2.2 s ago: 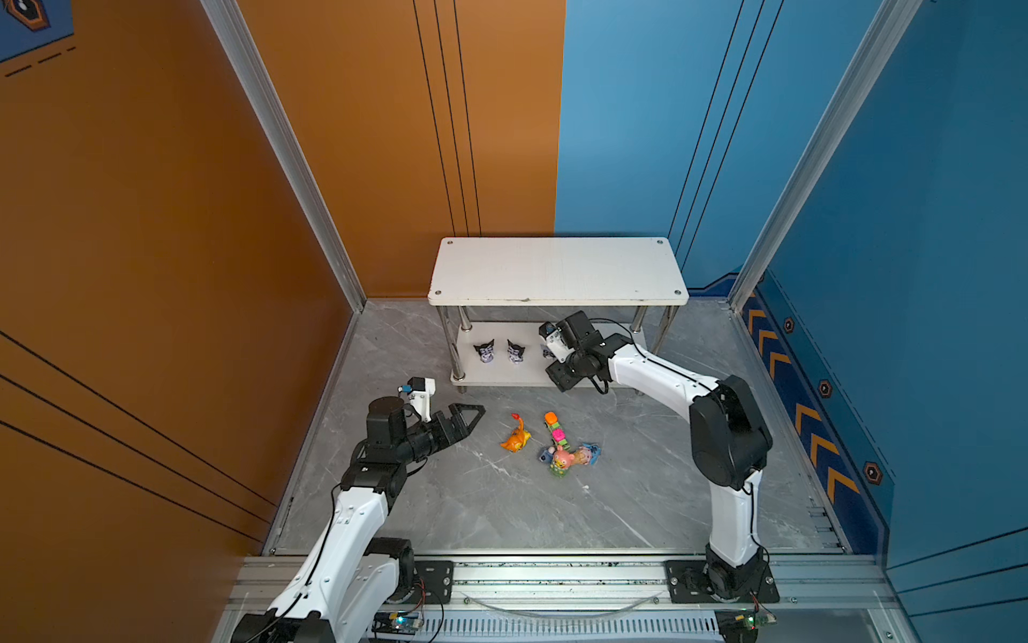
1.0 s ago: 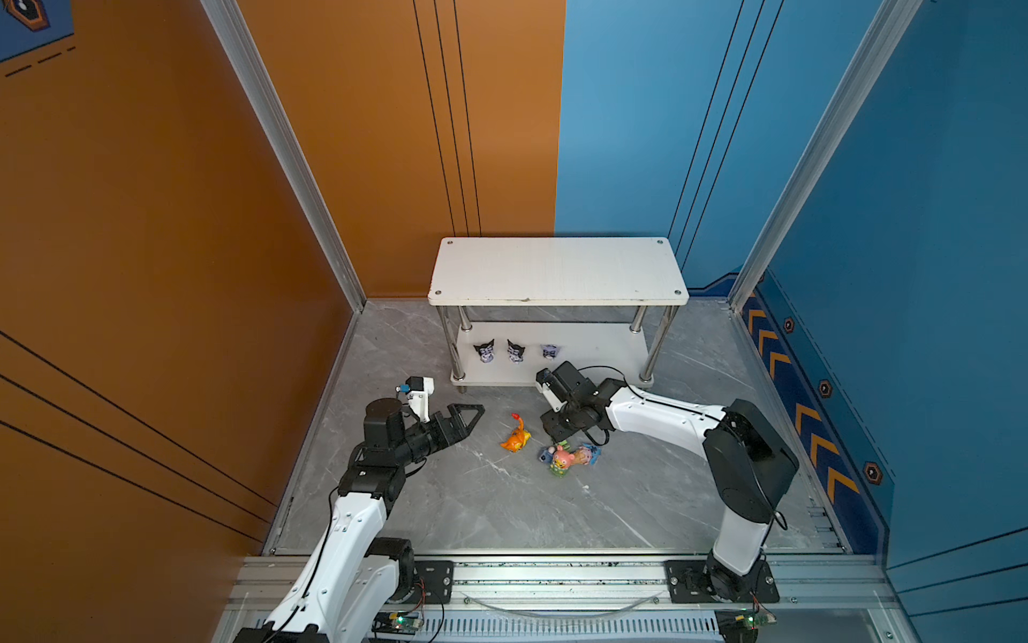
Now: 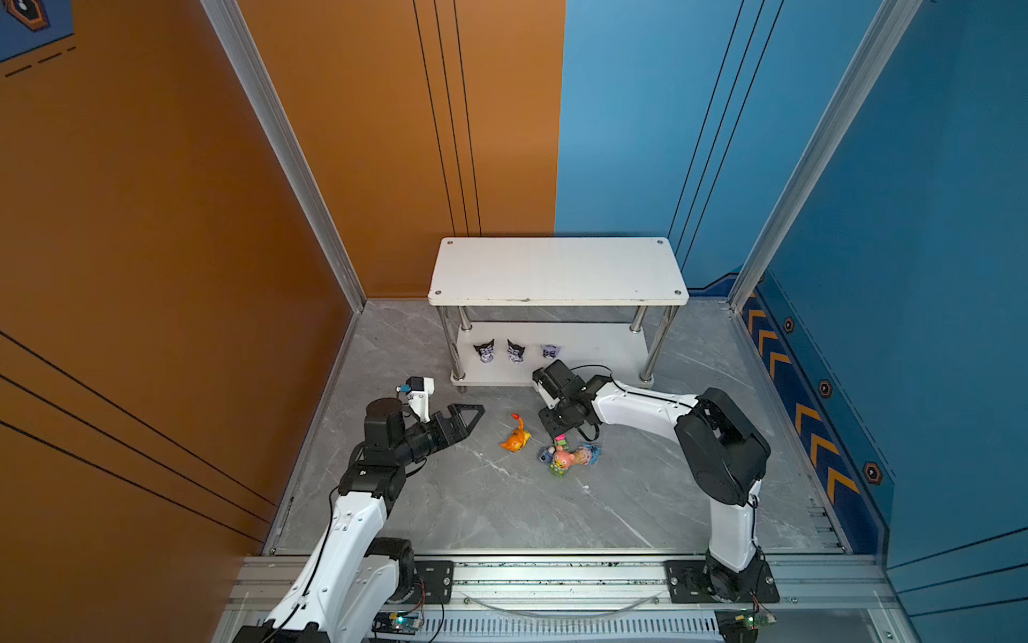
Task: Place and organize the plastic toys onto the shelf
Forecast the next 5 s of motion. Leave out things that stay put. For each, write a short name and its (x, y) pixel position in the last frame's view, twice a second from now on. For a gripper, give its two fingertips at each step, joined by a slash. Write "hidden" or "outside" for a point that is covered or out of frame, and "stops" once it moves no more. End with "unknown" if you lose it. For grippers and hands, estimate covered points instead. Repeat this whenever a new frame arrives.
orange and green toy truck: hidden hidden hidden (604, 410) (638, 439) stops
robot's left gripper: (461, 420)/(483, 409) (461, 421)/(483, 409) (461, 421)/(483, 409) (461, 421)/(483, 409) (461, 421)/(483, 409) (513, 418)/(542, 424) (552, 410)/(581, 424) (554, 409)/(583, 424) (553, 407)/(582, 422) (549, 409)/(579, 423) (544, 408)/(574, 422)
robot's right gripper: (545, 425)/(559, 417) (548, 424)/(558, 418) (554, 403)/(565, 397) (583, 369)/(594, 365) (588, 381)/(602, 377) (645, 394)/(669, 393) (653, 432)/(675, 434) (641, 432)/(662, 435) (632, 439)/(651, 442) (624, 445)/(645, 447) (628, 437)/(654, 444)

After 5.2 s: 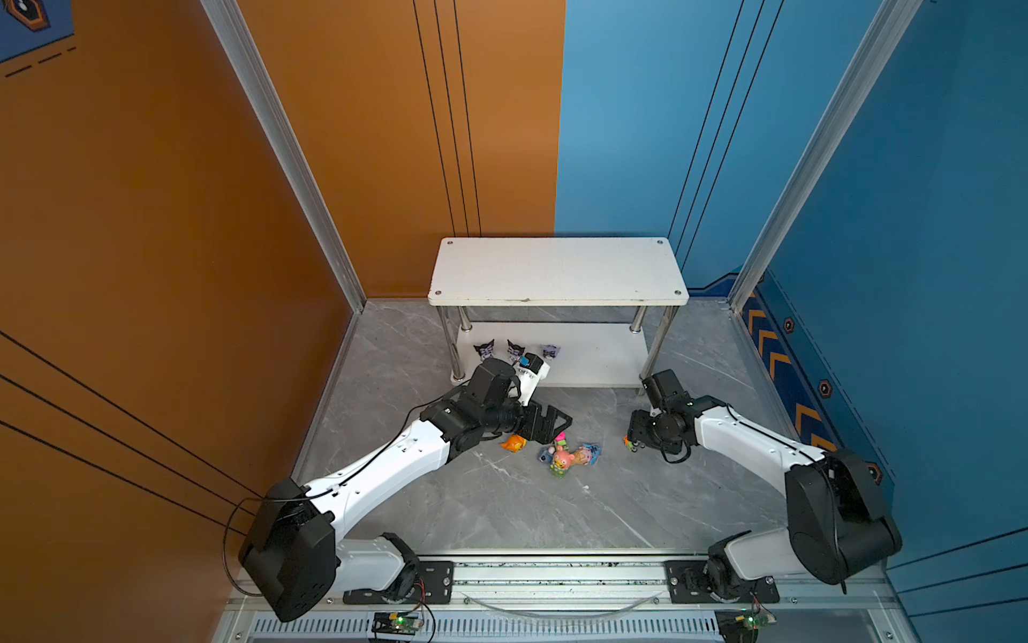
orange and green toy truck: (631, 442) (631, 445) (629, 447) (628, 447) (628, 447) (627, 442) (625, 434) (624, 425) (620, 420) (616, 415) (612, 411)
robot's left gripper: (540, 407)/(570, 421) (535, 409)/(564, 421) (534, 408)/(564, 420) (534, 408)/(564, 420) (533, 408)/(563, 420) (530, 410)/(559, 422) (528, 410)/(558, 422) (541, 418)/(568, 432) (566, 425)/(591, 439) (584, 422)/(607, 434) (588, 414)/(610, 424)
robot's right gripper: (629, 434)/(654, 442) (625, 434)/(646, 441) (624, 431)/(636, 435) (623, 430)/(638, 434) (620, 434)/(635, 436) (621, 437)/(636, 437) (623, 437)/(634, 437) (623, 415)/(632, 418) (610, 398)/(616, 402) stops

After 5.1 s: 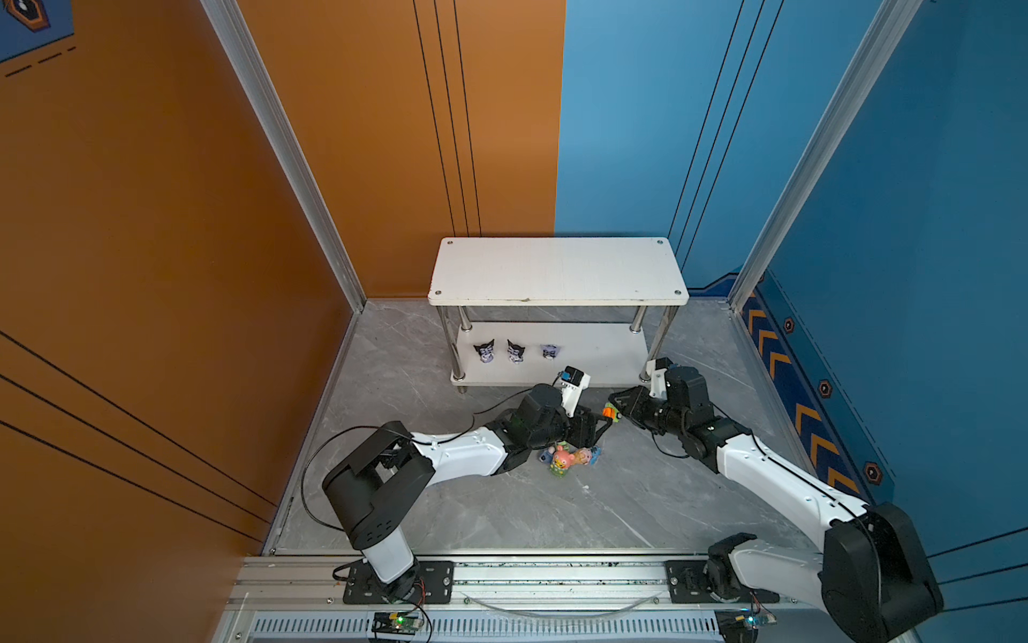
orange and green toy truck: (610, 410) (609, 410) (607, 412) (604, 413) (606, 413) (636, 438) (631, 477) hidden (628, 477) stops
robot's left gripper: (592, 412)/(613, 422) (597, 412)/(614, 419) (601, 410)/(615, 416) (604, 410)/(613, 414) (605, 412)/(613, 417) (631, 439)/(638, 450) (630, 471)/(632, 483) (626, 467)/(627, 486) (601, 423)/(607, 453) (537, 411)/(560, 442) (500, 410)/(534, 440)
robot's right gripper: (610, 398)/(616, 402) (609, 397)/(615, 402) (608, 397)/(613, 401) (607, 397)/(612, 401) (611, 397)/(626, 407) (676, 390)/(696, 402) (675, 404)/(696, 416) (676, 406)/(697, 418) (643, 419)/(668, 424) (607, 451)/(632, 436) (620, 474)/(634, 445)

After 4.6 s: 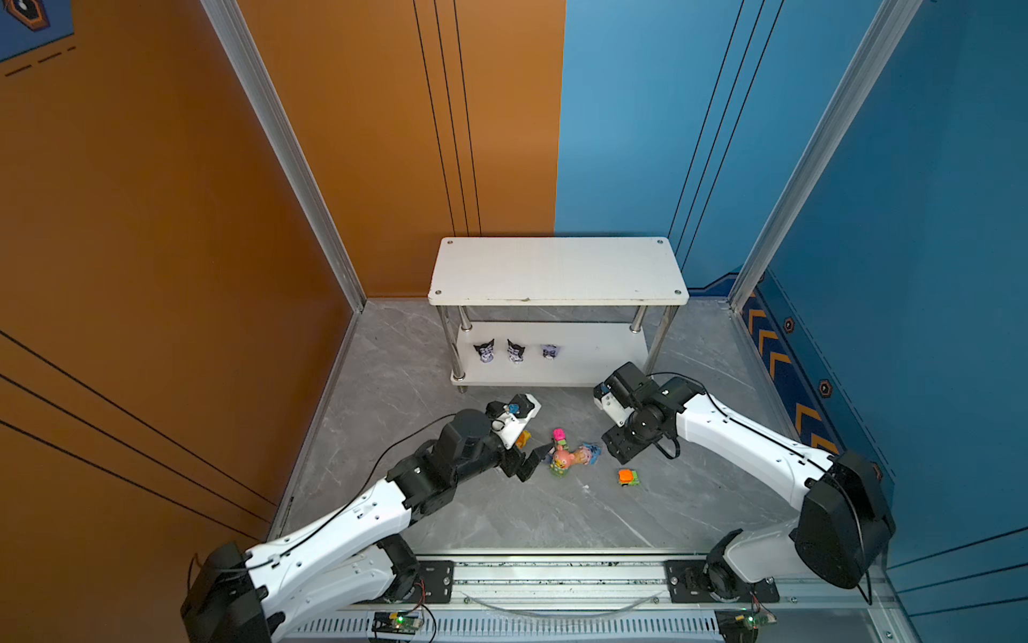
robot's left gripper: (523, 409)/(553, 444) (502, 410)/(536, 440) stops
robot's right gripper: (612, 453)/(635, 435) (621, 477)/(633, 447) (622, 490)/(631, 461) (621, 489)/(629, 462) (623, 486)/(629, 467) (625, 475)/(630, 464) (622, 464)/(636, 445) (623, 470)/(640, 446) (627, 481)/(644, 456) (635, 481)/(645, 466) (636, 480)/(642, 470)

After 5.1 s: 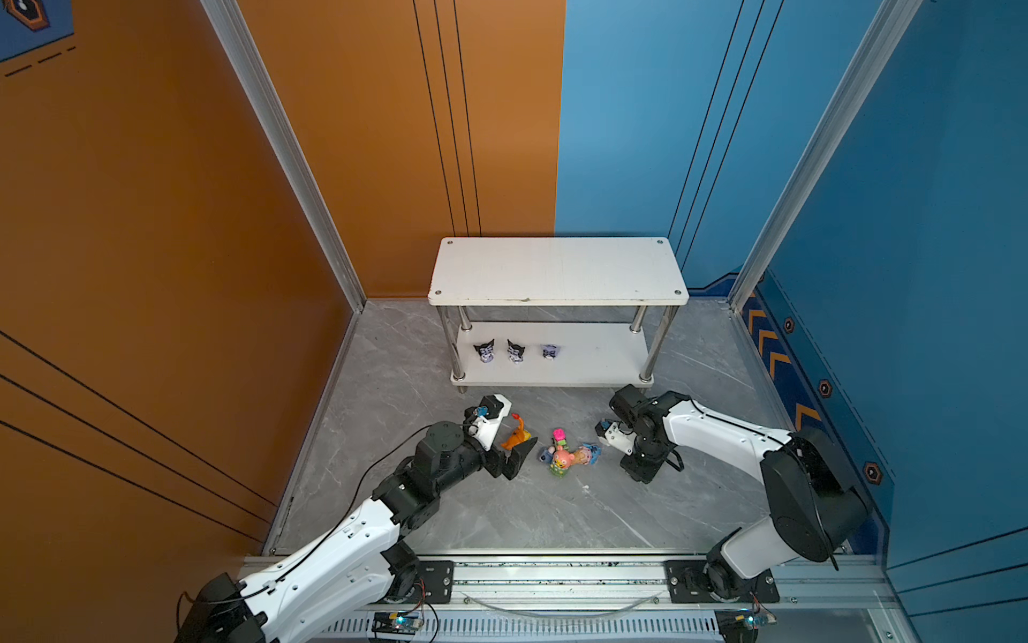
robot's right gripper: (636, 479)/(642, 470) (627, 452)/(636, 446) (618, 437)/(629, 434) (612, 443)/(624, 440) (609, 443)/(630, 438) (605, 441)/(624, 437) (608, 434)/(620, 432) (611, 433)/(622, 431) (592, 391)/(603, 390) (588, 373)/(599, 372) (600, 365)/(611, 365)

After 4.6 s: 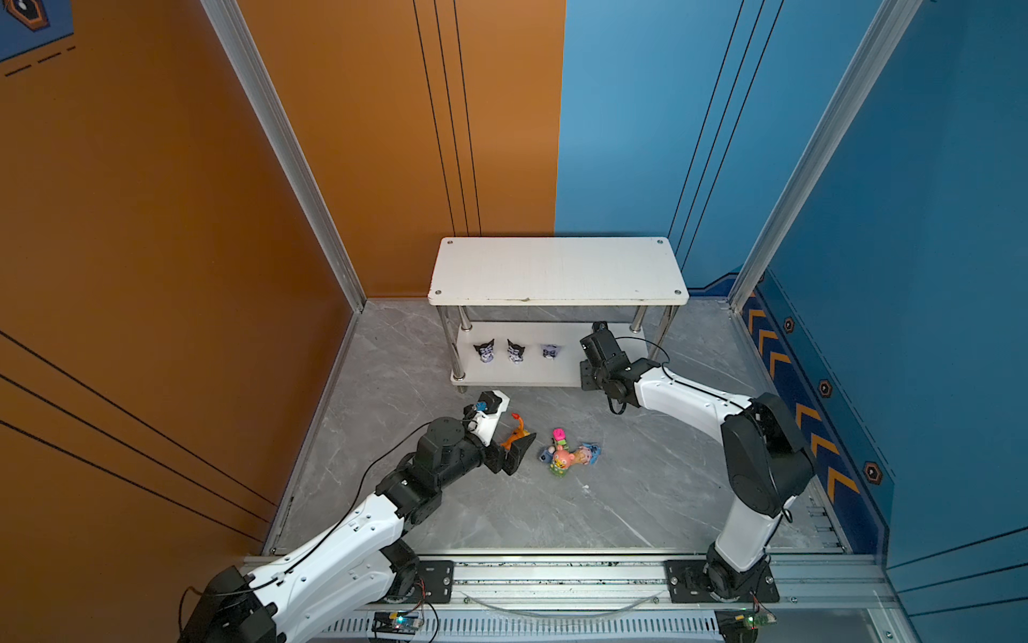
robot's right gripper: (590, 370)/(601, 369) (602, 364)/(613, 364) (614, 356)/(625, 357) (615, 350)/(626, 351) (611, 350)/(632, 353) (607, 356)/(631, 359) (607, 351)/(632, 354) (596, 391)/(621, 389) (569, 430)/(590, 422) (561, 440)/(581, 430) (557, 446)/(575, 436)

